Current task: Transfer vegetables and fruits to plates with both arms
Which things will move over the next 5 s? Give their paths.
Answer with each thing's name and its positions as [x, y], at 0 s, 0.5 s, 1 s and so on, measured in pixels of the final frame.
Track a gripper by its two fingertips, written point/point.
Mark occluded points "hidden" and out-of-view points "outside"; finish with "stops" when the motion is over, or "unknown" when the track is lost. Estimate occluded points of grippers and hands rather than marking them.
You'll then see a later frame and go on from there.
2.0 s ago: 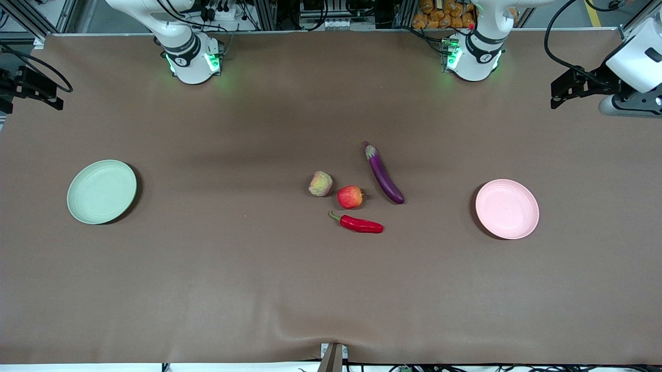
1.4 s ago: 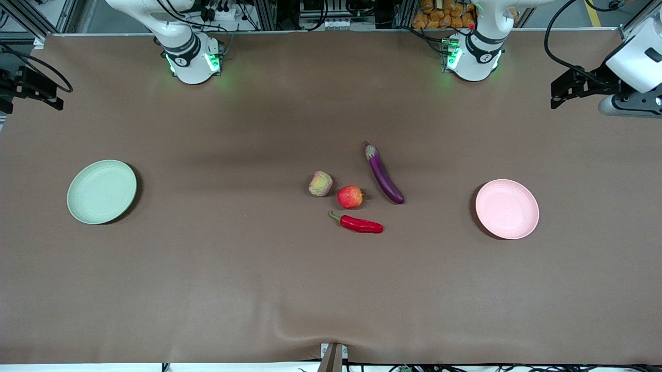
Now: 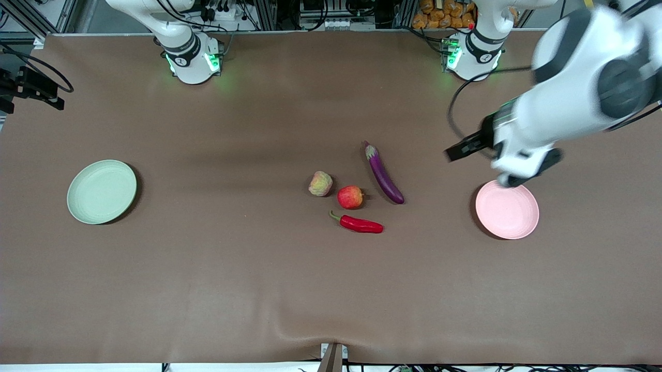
purple eggplant: [384, 175] [384, 175] [384, 175] [384, 175] [384, 175] [382, 175] [384, 173] [435, 164] [509, 176] [523, 194] [520, 200]
robot's left gripper: [451, 153]/[481, 136] [396, 188]/[413, 160] [389, 200]/[403, 173] [384, 192]/[397, 169] [384, 199]/[397, 177] [375, 198]/[388, 179] [386, 193]/[393, 185] [436, 184]/[447, 177] [512, 205]/[526, 202] [521, 223]/[534, 220] [514, 225]/[525, 223]
robot's right gripper: [15, 109]/[62, 106] [15, 109]/[62, 106] [16, 109]/[62, 106] [15, 109]/[61, 106] [14, 109]/[61, 106] [18, 110]/[64, 107] [54, 136]/[95, 132] [107, 162]/[145, 157] [209, 153]/[240, 166] [287, 162]/[313, 177] [304, 172]/[326, 187]

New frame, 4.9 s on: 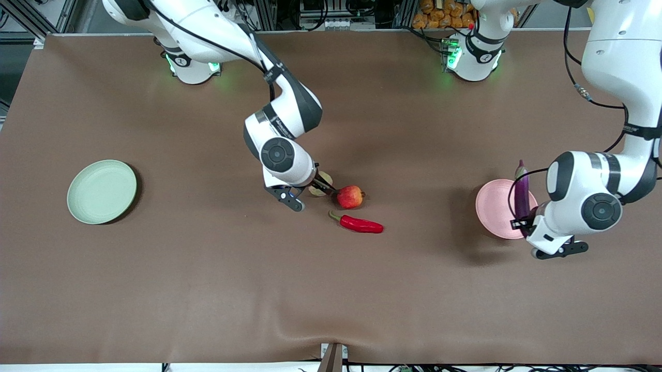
purple eggplant: [522, 199] [510, 204] [505, 210] stops
pale yellow-green peach: [321, 184] [321, 184] [321, 184] [270, 171] [193, 163] [121, 167] [93, 177] [94, 177] [96, 177] hidden hidden
robot's left gripper: [517, 224]/[529, 221] [505, 228]/[517, 225] [502, 231]/[521, 227] [496, 235]/[525, 230] [461, 240]/[487, 229] [394, 234]/[411, 211] [362, 236]/[373, 211] [358, 240]/[368, 216] [359, 242]/[367, 217] [363, 246]/[365, 221] [358, 239]/[360, 225]
robot's right gripper: [303, 172]/[325, 187] [308, 174]/[330, 189] [315, 177]/[331, 188] [268, 164]/[287, 174] [180, 160]/[202, 166] [111, 166]/[132, 167] [78, 178]/[97, 175] [80, 180]/[100, 176] [75, 175]/[98, 170] [103, 165]/[127, 166] [127, 159]/[152, 166]

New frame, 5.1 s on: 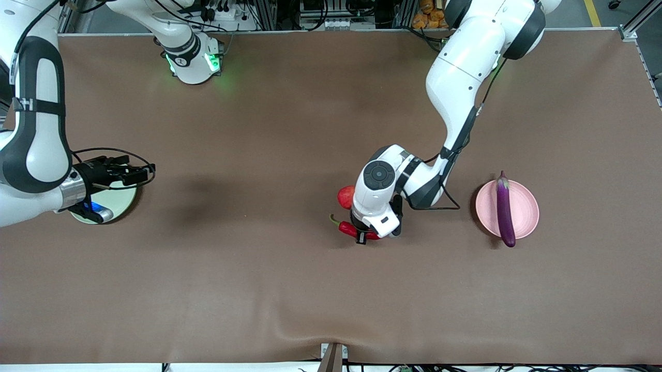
red chili pepper: [357, 230] [384, 242] [444, 232] [514, 219] [524, 209] [522, 209] [519, 209] stops
red pomegranate: [351, 196] [351, 196] [351, 196] [351, 196] [351, 196] [352, 196] [353, 195] [352, 194] [321, 187] [252, 173] [193, 176]
robot's left gripper: [359, 239]/[360, 227] [381, 252]/[382, 242] [441, 242]/[448, 234] [518, 232]/[529, 229] [518, 219]/[529, 218] [516, 212]/[528, 211] [510, 215]/[540, 213] [513, 222]/[546, 221] [521, 219]/[555, 222] [518, 196]/[552, 198] [514, 156]/[548, 156]
robot's right gripper: [129, 158]/[153, 166] [171, 155]/[194, 169] [253, 159]/[274, 182] [308, 171]/[323, 196] [333, 181]/[346, 204] [340, 184]/[351, 207] [345, 184]/[356, 206] [349, 189]/[357, 206] [318, 179]/[329, 197] [240, 166]/[258, 181] [143, 166]/[166, 174]

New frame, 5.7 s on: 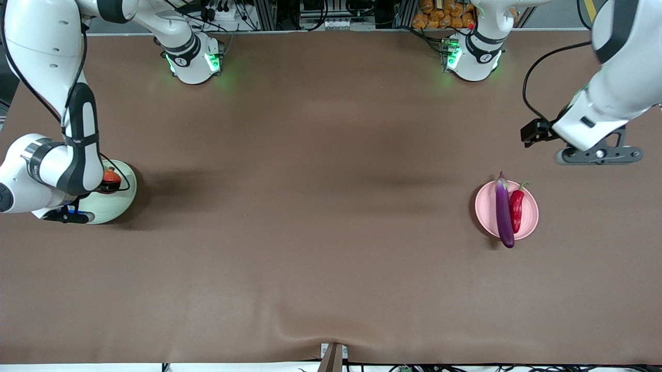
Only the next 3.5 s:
robot's left gripper: [527, 145]/[568, 144] [551, 122]/[595, 120] [557, 109]/[602, 108] [559, 111]/[604, 108] [554, 117]/[600, 114] [553, 122]/[597, 118] stops
robot's right gripper: [95, 182]/[116, 184] [95, 182]/[122, 185] [91, 200]/[121, 196] [55, 182]/[90, 170] [21, 129]/[66, 119] [34, 122]/[77, 112] [38, 121]/[80, 113] [32, 118]/[76, 112]

